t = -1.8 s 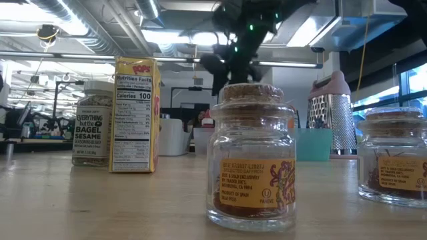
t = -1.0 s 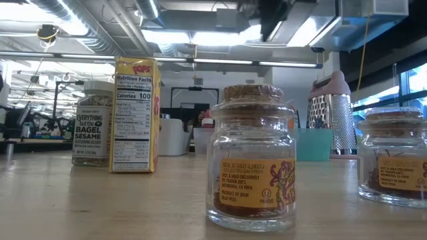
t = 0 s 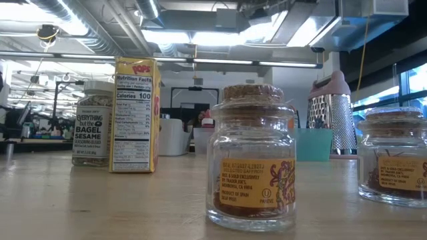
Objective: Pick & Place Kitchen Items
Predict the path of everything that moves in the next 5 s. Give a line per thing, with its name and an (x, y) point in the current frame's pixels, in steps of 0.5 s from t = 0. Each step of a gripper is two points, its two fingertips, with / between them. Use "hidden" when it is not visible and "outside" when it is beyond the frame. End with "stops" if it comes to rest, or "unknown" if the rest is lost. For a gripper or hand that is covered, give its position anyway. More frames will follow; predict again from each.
robot's left gripper: outside outside (112, 18)/(93, 5) (107, 31)/(86, 19) (103, 30)/(81, 16) (102, 30)/(80, 15) (102, 30)/(80, 15) (99, 29)/(76, 12) (100, 29)/(77, 12) (104, 27)/(82, 10) (104, 27)/(82, 10)
robot's right gripper: outside/(312, 1) outside outside outside (379, 12)/(343, 42) (411, 60)/(363, 84) (407, 79)/(359, 98) (398, 82)/(354, 99) (409, 90)/(361, 106) (407, 107)/(361, 117) (413, 97)/(366, 110)

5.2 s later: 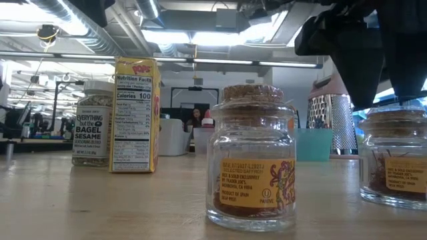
glass saffron jar with cork lid: (398, 158) (398, 158) (398, 158) (410, 158) (418, 159) stops
robot's right gripper: (407, 97)/(365, 108) (405, 98)/(361, 109) (416, 95)/(357, 110) outside/(358, 123) outside/(363, 124) outside/(363, 124) outside/(375, 124) outside/(376, 130) outside/(378, 133) outside/(378, 144) outside/(386, 151)

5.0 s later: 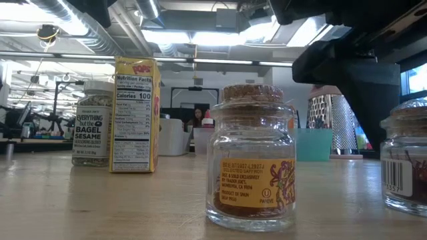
glass saffron jar with cork lid: (418, 158) (413, 137) (398, 110) (311, 67) (232, 44) (206, 34) (198, 22) (197, 20) stops
robot's left gripper: (108, 27)/(86, 14) (109, 28)/(88, 14) (108, 26)/(88, 10) (100, 24)/(79, 1) (81, 14)/outside (123, 6)/outside (159, 22)/(158, 4) (181, 21)/(183, 7) (190, 39)/(190, 27) (196, 33)/(197, 22) (197, 31)/(196, 24)
robot's right gripper: outside/(386, 151) outside/(400, 149) (419, 92)/(376, 103) (308, 50)/(294, 63) (227, 33)/(223, 44) (213, 33)/(208, 42) (203, 4)/(199, 12) (201, 13)/(198, 18) stops

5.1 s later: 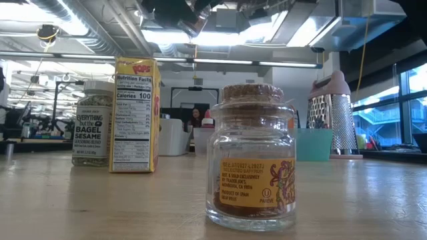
glass saffron jar with cork lid: (194, 20) (193, 17) (189, 4) hidden hidden hidden hidden hidden hidden hidden hidden
robot's left gripper: (197, 31)/(196, 23) (194, 27)/(194, 20) (187, 25)/(185, 18) outside outside outside outside outside outside outside outside
robot's right gripper: (198, 12)/(196, 19) (200, 10)/(202, 16) (205, 8)/(208, 13) outside outside outside outside outside outside outside outside

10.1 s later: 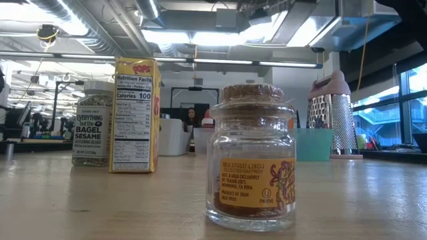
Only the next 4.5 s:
glass saffron jar with cork lid: hidden hidden (149, 47) (154, 70) (160, 100) hidden hidden hidden hidden hidden
robot's left gripper: outside outside (157, 37)/(151, 33) (152, 88)/(150, 86) (166, 104)/(165, 103) (169, 123)/(169, 123) (171, 133)/(170, 132) (174, 132)/(173, 132) (178, 115)/(176, 115) (147, 67)/(141, 62)

